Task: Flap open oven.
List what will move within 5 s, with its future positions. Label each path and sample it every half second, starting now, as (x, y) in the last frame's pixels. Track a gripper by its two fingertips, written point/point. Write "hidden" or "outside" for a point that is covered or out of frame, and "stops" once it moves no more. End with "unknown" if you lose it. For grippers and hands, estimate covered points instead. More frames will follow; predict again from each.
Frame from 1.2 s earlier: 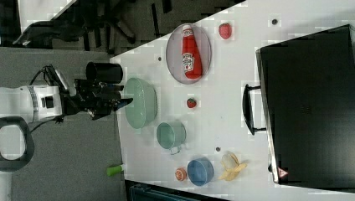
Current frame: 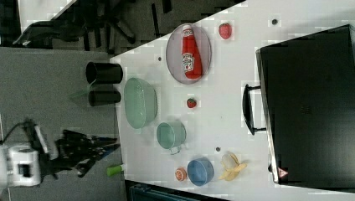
oven door with black handle: (265, 108) (265, 108) (265, 108) (265, 108) (265, 108) (265, 108) (265, 108) (261, 108) (257, 108) (254, 107) (253, 107)
black robot gripper: (120, 145)/(116, 139) (145, 141)/(141, 136) (174, 134)/(169, 131) (210, 123)/(205, 121) (236, 118)/(230, 116) (257, 116)/(249, 115) (264, 114)/(256, 113) (257, 112)/(251, 112) (249, 110)/(245, 110) (244, 109)/(241, 109) (242, 109)/(239, 110)

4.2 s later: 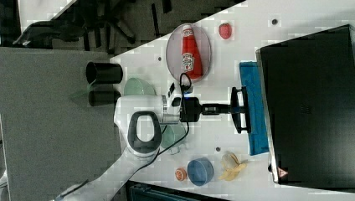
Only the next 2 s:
black robot gripper: (245, 109)/(242, 109) (243, 109)/(240, 110) (241, 109)/(238, 110) (228, 107)/(225, 106) (201, 101)/(197, 99)

